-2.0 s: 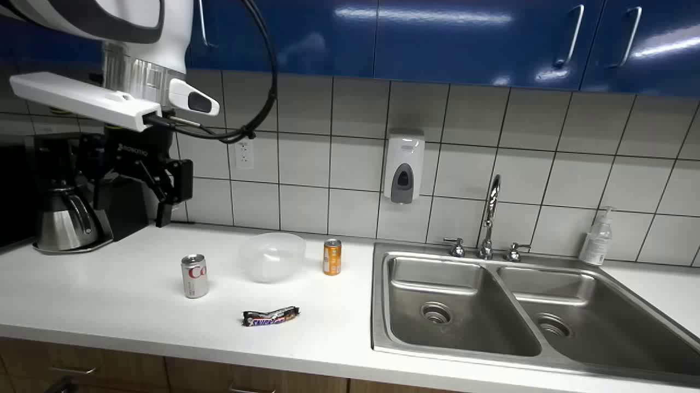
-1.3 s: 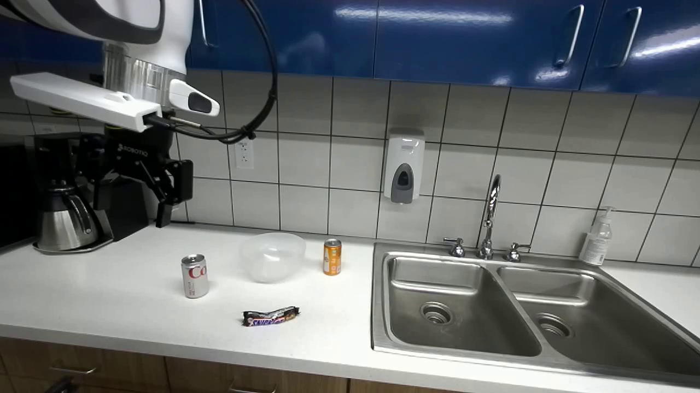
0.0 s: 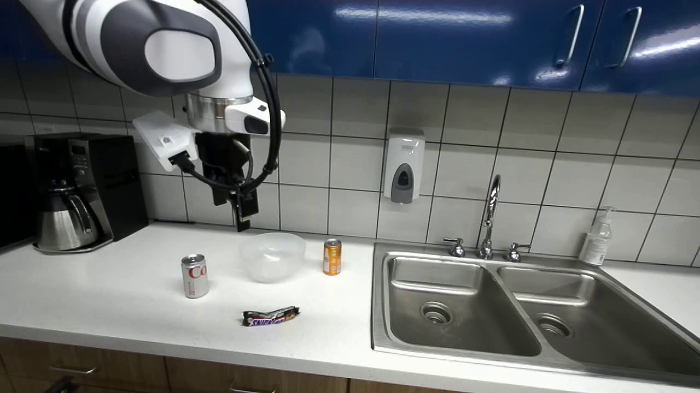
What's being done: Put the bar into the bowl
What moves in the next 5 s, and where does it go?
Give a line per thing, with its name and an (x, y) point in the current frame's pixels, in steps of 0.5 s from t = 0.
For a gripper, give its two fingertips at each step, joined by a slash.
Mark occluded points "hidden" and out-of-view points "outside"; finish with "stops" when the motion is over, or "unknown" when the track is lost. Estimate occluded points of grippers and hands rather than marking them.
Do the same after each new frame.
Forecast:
gripper: (244, 227)/(220, 205) (254, 250)/(237, 224) (260, 271)/(248, 243) (275, 276)/(266, 249) (288, 286)/(279, 261) (291, 300)/(282, 276) (290, 310)/(280, 286) (290, 320)/(280, 296) (291, 326)/(281, 303) (289, 326)/(284, 312) (290, 326)/(286, 317)

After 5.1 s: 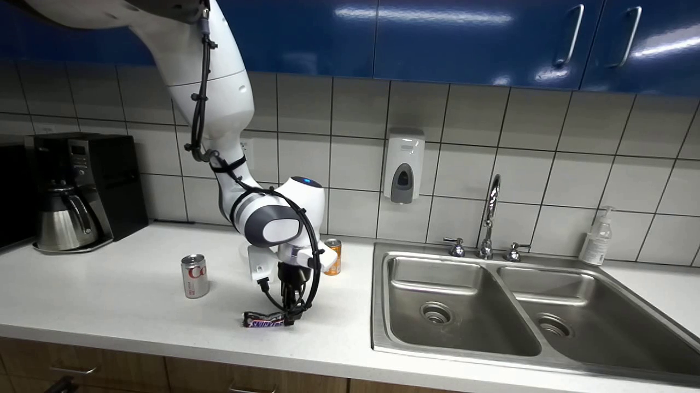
Snickers candy bar: (272, 319) (274, 290) (270, 260) (265, 232) (266, 230) (266, 227) (270, 229) (276, 236) (278, 241) (280, 249) (278, 261)
gripper: (290, 326)/(286, 318) (292, 296)/(288, 289) (283, 259)/(279, 252) (283, 233)/(278, 226) (290, 218)/(284, 212) (286, 223)/(280, 217) (285, 232)/(280, 226) (291, 238)/(286, 232) (291, 241)/(285, 236) (291, 247)/(285, 241) (296, 251)/(282, 236)

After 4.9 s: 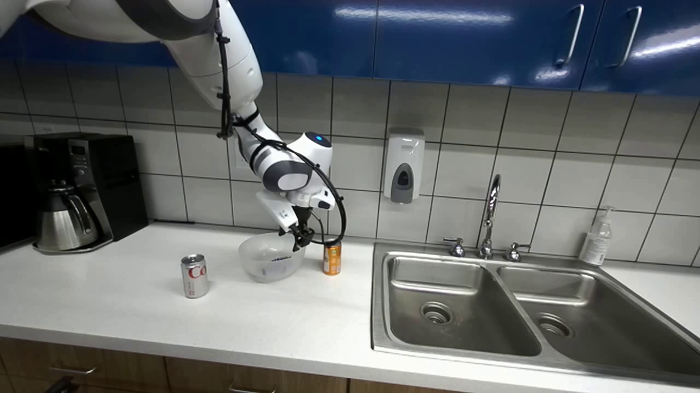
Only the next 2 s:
gripper: (295, 250)/(282, 237) (301, 251)/(283, 234) (306, 249)/(286, 231) (294, 248)/(269, 229) (264, 248)/(231, 231)

